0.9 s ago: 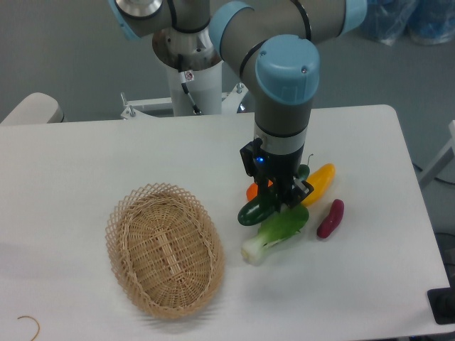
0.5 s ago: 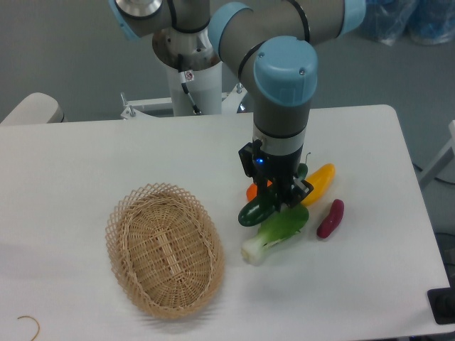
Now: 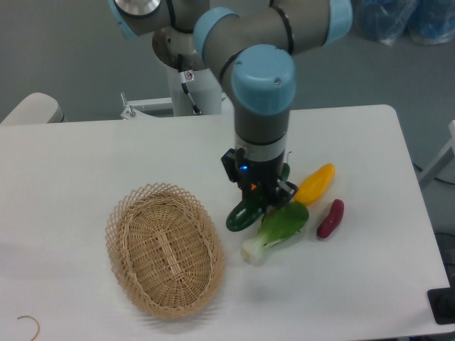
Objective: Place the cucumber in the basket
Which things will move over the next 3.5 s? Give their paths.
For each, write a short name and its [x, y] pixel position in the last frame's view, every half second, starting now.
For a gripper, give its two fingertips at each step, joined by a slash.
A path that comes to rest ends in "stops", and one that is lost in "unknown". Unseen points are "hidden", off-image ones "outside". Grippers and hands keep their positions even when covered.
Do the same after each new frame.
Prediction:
dark green cucumber: [259, 198] [225, 204] [195, 232] [187, 245] [177, 242] [168, 244] [165, 247] [166, 249]
gripper: [265, 208]/[253, 201] [228, 211]/[215, 206] [200, 237]/[185, 236] [197, 250]/[182, 253] [188, 246]/[172, 248] [174, 247]/[159, 248] [185, 251]/[146, 251] [222, 259]/[181, 251]

